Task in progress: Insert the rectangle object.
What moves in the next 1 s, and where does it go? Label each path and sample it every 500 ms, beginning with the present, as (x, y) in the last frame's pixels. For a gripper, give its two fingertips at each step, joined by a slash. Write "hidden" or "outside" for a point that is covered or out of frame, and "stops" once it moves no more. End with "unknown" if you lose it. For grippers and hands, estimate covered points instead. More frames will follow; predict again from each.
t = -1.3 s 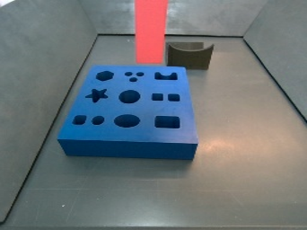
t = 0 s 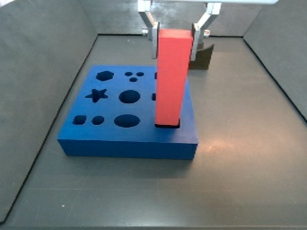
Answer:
red rectangular block: (172, 78) (177, 80) (166, 92)
robot gripper: (154, 58)/(193, 60) (159, 61)/(198, 63) (149, 75)/(185, 77)

